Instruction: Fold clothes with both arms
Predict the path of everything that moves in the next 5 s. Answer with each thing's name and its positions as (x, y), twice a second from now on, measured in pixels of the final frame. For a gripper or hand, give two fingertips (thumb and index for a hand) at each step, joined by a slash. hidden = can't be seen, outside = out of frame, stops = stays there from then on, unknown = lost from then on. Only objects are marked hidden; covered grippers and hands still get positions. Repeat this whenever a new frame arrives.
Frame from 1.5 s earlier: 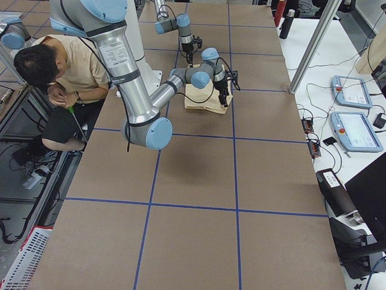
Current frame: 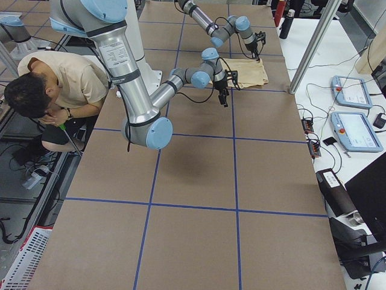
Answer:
pale yellow shirt: (235, 72) (237, 72) (238, 72) (239, 72) (239, 72) (239, 72) (239, 72) (239, 72) (237, 74) (232, 78) (226, 83)
robot's left gripper: (258, 61)/(258, 62) (264, 55)/(263, 58) (260, 46)/(257, 54) (258, 45)/(255, 53) stops
robot's right gripper: (228, 96)/(226, 107) (227, 94)/(226, 105) (228, 81)/(225, 91) (224, 77)/(220, 84) (221, 82)/(220, 85) (223, 81)/(222, 84) (223, 82)/(222, 85) (223, 83)/(223, 84) (222, 83)/(222, 84) (214, 94)/(214, 94) (209, 95)/(209, 96)

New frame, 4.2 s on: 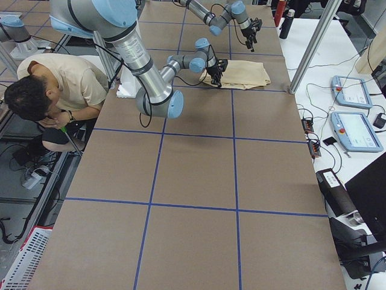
pale yellow shirt: (236, 74) (230, 80) (226, 83) stops
hand on the left: (52, 118)/(55, 123) (52, 118)/(55, 123) (50, 119)/(53, 124) (49, 122)/(52, 126) (48, 123)/(51, 127) (49, 120)/(52, 125) (56, 110)/(59, 116) (67, 103)/(68, 109) (69, 103)/(69, 109) (71, 103)/(70, 109) (72, 100)/(71, 106)
hand on the right: (48, 117)/(46, 124) (48, 117)/(46, 124) (47, 118)/(45, 125) (45, 119)/(43, 127) (44, 121)/(42, 128) (45, 118)/(43, 125) (52, 111)/(51, 118) (62, 105)/(60, 112) (63, 104)/(61, 111) (64, 102)/(62, 110) (65, 99)/(63, 106)
robot's left gripper: (255, 45)/(253, 53) (255, 45)/(253, 53) (255, 45)/(253, 53) (255, 45)/(252, 53) (255, 45)/(252, 53) (255, 45)/(252, 53) (255, 45)/(252, 53) (249, 46)/(247, 53) (219, 49)/(217, 54) (201, 60)/(200, 65) (199, 68)/(198, 71)
robot's right gripper: (220, 87)/(220, 87) (211, 96)/(211, 96) (210, 91)/(209, 96) (214, 81)/(211, 90) (213, 87)/(210, 94) (208, 97)/(207, 104) (210, 99)/(209, 107) (215, 85)/(214, 95) (212, 85)/(211, 95) stops

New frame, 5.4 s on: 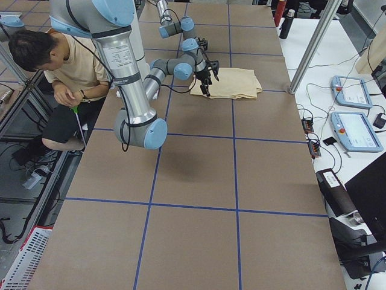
robot's right gripper: (211, 85)/(209, 96) (211, 85)/(209, 96) (209, 87)/(206, 97) (213, 90)/(209, 99) (212, 92)/(209, 100) (211, 95)/(210, 97) (210, 94)/(209, 96) stops

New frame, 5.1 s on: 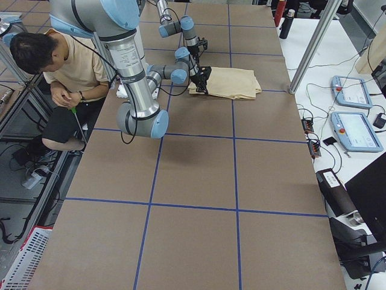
pale yellow shirt: (225, 83) (213, 82) (204, 81) (206, 83) (213, 83) (217, 84) (219, 86) stops
robot's left gripper: (199, 70)/(199, 70) (194, 67)/(194, 67) (178, 60)/(178, 60) (183, 61)/(183, 61) (199, 58)/(199, 58) (215, 59)/(215, 59) (221, 65)/(221, 65) (226, 62)/(225, 65) (236, 46)/(232, 54) stops
robot's right gripper: (207, 93)/(207, 94) (196, 89)/(196, 89) (188, 87)/(187, 88) (193, 90)/(193, 90) (205, 88)/(204, 88) (216, 88)/(216, 89) (223, 93)/(223, 93) (225, 91)/(224, 96) (221, 75)/(218, 84) (213, 72)/(209, 80) (212, 76)/(208, 82)

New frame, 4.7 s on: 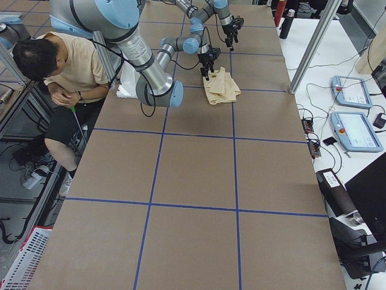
hand on the left: (69, 95)/(68, 101) (69, 95)/(69, 101) (70, 95)/(70, 100) (70, 95)/(70, 100) (70, 95)/(70, 101) (70, 95)/(70, 101) (69, 95)/(69, 101) (69, 95)/(68, 101) (68, 95)/(68, 101) (67, 99)/(66, 104) (65, 103)/(65, 108)
hand on the right: (62, 95)/(60, 103) (63, 95)/(61, 103) (64, 95)/(61, 103) (64, 95)/(61, 103) (63, 95)/(61, 103) (63, 95)/(61, 103) (63, 96)/(61, 103) (62, 96)/(60, 103) (62, 96)/(60, 103) (60, 100)/(58, 107) (59, 104)/(57, 111)
robot's right gripper: (212, 73)/(208, 81) (211, 77)/(207, 83) (211, 80)/(210, 83) (222, 81)/(220, 84) (243, 83)/(242, 86) (241, 71)/(239, 78) (224, 78)/(221, 83) (221, 83)/(218, 88) (224, 86)/(223, 89) (241, 93)/(241, 93) (250, 83)/(249, 87)

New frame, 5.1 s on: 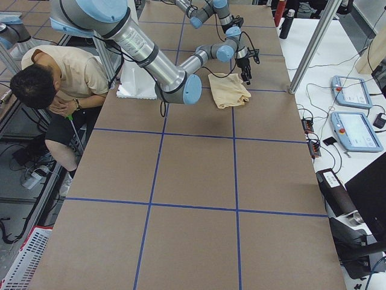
hand on the left: (65, 104)/(65, 109) (65, 105)/(64, 111) (64, 106)/(63, 112) (64, 107)/(63, 113) (63, 108)/(62, 114) (60, 110)/(60, 115) stops
hand on the right: (59, 105)/(57, 112) (58, 105)/(56, 112) (58, 106)/(56, 113) (58, 107)/(56, 114) (57, 108)/(55, 116) (55, 110)/(53, 117) stops
robot's left gripper: (236, 44)/(232, 51) (233, 40)/(229, 47) (228, 20)/(223, 27) outside/(224, 2) outside outside outside stops
robot's right gripper: (250, 80)/(249, 85) (247, 75)/(246, 85) (235, 96)/(237, 107) (222, 139)/(228, 155) (196, 184)/(199, 205) (190, 189)/(190, 211) (193, 178)/(193, 199) stops

